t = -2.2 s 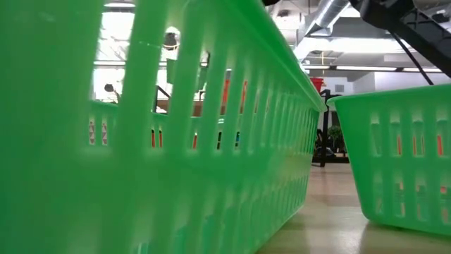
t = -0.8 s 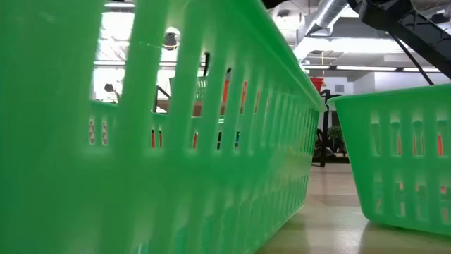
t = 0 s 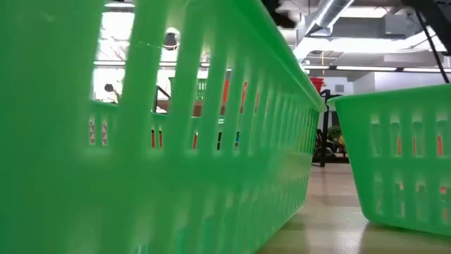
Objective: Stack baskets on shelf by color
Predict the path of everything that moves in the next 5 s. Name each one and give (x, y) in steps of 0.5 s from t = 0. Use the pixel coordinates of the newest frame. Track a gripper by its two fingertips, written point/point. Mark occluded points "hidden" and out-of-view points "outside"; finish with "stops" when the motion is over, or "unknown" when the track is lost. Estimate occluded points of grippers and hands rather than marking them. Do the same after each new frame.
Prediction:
orange slotted basket: (433, 159) (433, 159) (433, 159) (433, 159) (433, 159) (431, 155) (378, 69) (285, 6) (252, 69) (244, 82) (243, 83)
left gripper: outside outside outside (119, 10)/(125, 0) (118, 11)/(125, 0) (118, 11)/(125, 0) (118, 11)/(125, 0) (118, 11)/(125, 0) (120, 13)/(126, 0) (125, 16)/(131, 0) (126, 16)/(132, 0)
right gripper: (236, 32)/(254, 40) outside outside (441, 123)/(450, 120) (447, 146)/(450, 146) (450, 143)/(450, 143) (400, 57)/(403, 58) outside (256, 71)/(259, 73) stops

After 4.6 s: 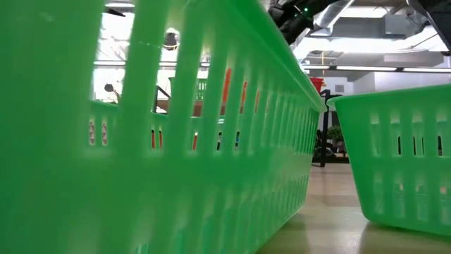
left gripper: (126, 16)/(132, 0) (126, 16)/(132, 0) (126, 16)/(132, 0) (126, 16)/(132, 0) (126, 16)/(132, 0) (127, 17)/(132, 0) (128, 17)/(133, 0) (129, 28)/(134, 7) (130, 32)/(135, 11) (130, 32)/(135, 11) (129, 34)/(135, 15)
right gripper: (256, 72)/(259, 74) (254, 71)/(258, 73) (253, 70)/(259, 73) (252, 70)/(260, 73) (249, 69)/(262, 74) outside outside outside outside outside (419, 152)/(447, 154)

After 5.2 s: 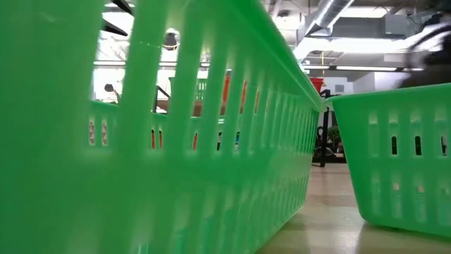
orange slotted basket: hidden hidden hidden (330, 154) (330, 154) (330, 154) (333, 154) (340, 154) stops
red slotted basket: (176, 145) (176, 145) (176, 145) (176, 145) (176, 145) (176, 145) (186, 145) (209, 145) (218, 145) (218, 145) (219, 142)
left gripper: (128, 35)/(135, 17) (123, 40)/(131, 23) (118, 46)/(127, 28) (113, 51)/(123, 34) stops
right gripper: (419, 152)/(447, 154) (345, 139)/(372, 141) (271, 126)/(297, 128) (197, 113)/(221, 116) (206, 109)/(229, 112) (216, 105)/(238, 108) (230, 108)/(250, 111) (250, 122)/(270, 125) (251, 120)/(270, 123) (238, 107)/(256, 111) (231, 128)/(240, 129)

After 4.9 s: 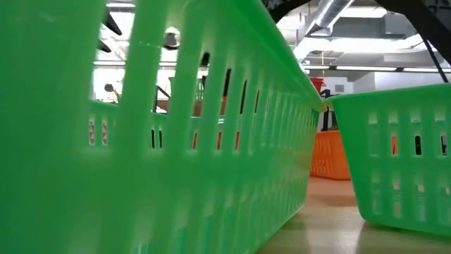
red slotted basket: (218, 145) (221, 127) (274, 26) (283, 50) (290, 70) (291, 77) (292, 86) stops
right gripper: (230, 133)/(241, 134) (233, 109)/(237, 111) (281, 16)/(285, 18) (295, 42)/(299, 44) (306, 64)/(310, 66) (304, 67)/(311, 69) (304, 47)/(314, 55) outside outside (429, 82)/(450, 79) (440, 123)/(450, 123)

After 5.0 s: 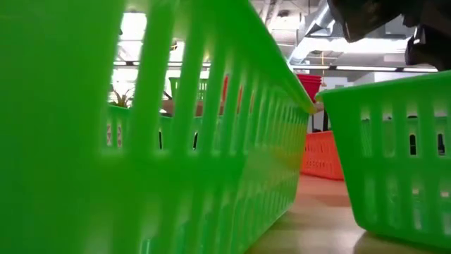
green slotted basket: (412, 159) (443, 167) (391, 4) hidden (204, 39) (203, 53) (201, 68) (200, 73) (199, 80) (197, 86) (197, 86)
right gripper: (440, 123)/(450, 123) (450, 123)/(450, 123) outside (236, 25)/(240, 27) (227, 35)/(230, 37) (221, 51)/(225, 53) (220, 62)/(224, 64) (217, 64)/(224, 69) (217, 53)/(227, 61) (218, 42)/(230, 54) outside

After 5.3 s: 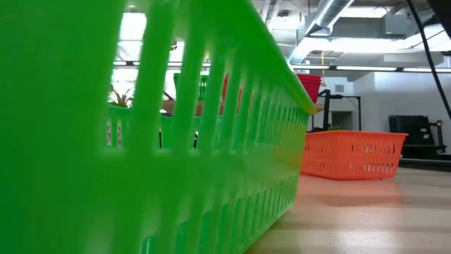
green slotted basket: (139, 134) (139, 134) (139, 134) (142, 140) (126, 86) (190, 20) (201, 47) (200, 58) (199, 64) (197, 71) (197, 83)
left gripper: (102, 56)/(113, 39) (99, 58)/(110, 41) (99, 58)/(110, 41) (98, 59)/(109, 42) (96, 60)/(107, 44) (98, 59)/(109, 42) (105, 51)/(115, 32) (107, 47)/(117, 28) stops
right gripper: outside (144, 74)/(176, 81) (163, 127)/(193, 129) (173, 139)/(199, 135) (195, 90)/(207, 87) (224, 22)/(227, 24) (221, 46)/(223, 50) (219, 56)/(221, 60) (218, 59)/(220, 65) (215, 55)/(219, 64) (213, 51)/(218, 56)

